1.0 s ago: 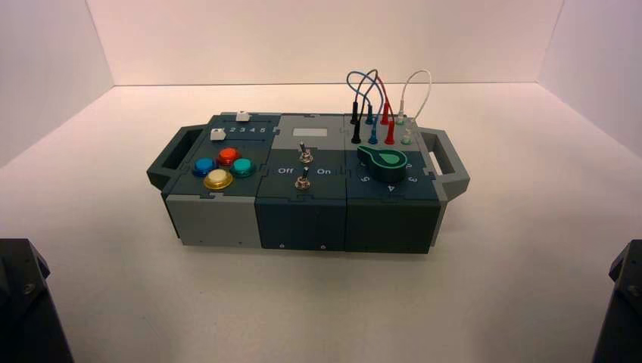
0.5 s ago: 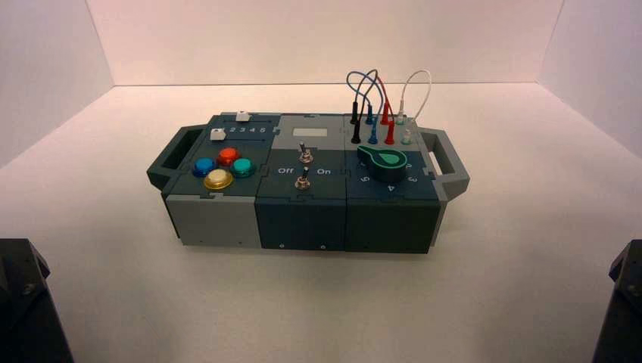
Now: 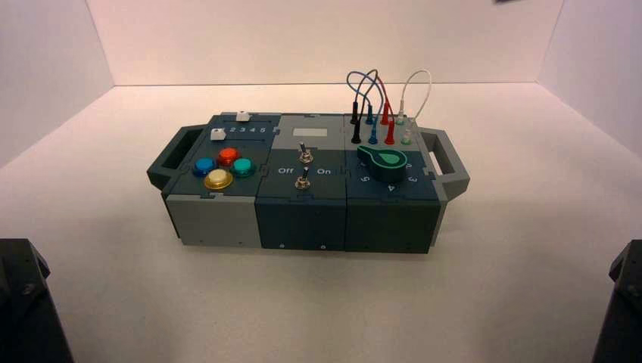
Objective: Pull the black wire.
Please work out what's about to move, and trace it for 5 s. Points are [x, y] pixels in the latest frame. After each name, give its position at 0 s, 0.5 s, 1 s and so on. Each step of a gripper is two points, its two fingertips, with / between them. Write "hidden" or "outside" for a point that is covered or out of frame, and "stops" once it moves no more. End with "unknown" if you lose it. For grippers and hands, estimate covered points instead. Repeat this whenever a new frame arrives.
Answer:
right gripper: [494, 1]/[498, 3] [437, 48]/[442, 55] [382, 74]/[387, 78] [362, 100]/[368, 103] [347, 122]/[353, 125] [349, 130]/[354, 132] [345, 137]/[350, 139] [353, 137]/[358, 138] [354, 119]/[359, 120] [352, 117]/[357, 118] [350, 128]/[359, 126]

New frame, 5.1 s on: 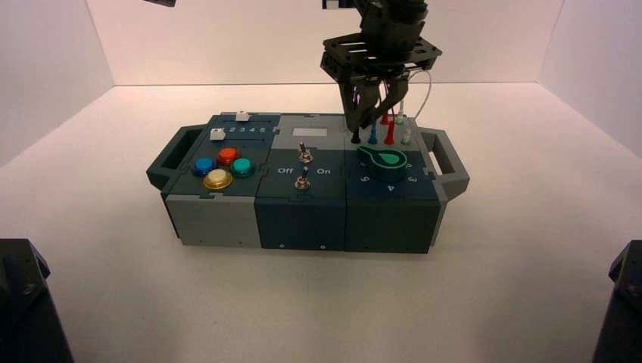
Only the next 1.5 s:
black wire with plugs: [360, 108] [355, 104] [351, 99] [346, 94]
right gripper: [350, 130]/[360, 128] [344, 120]/[353, 119] [338, 110]/[345, 110] [332, 99]/[338, 100]

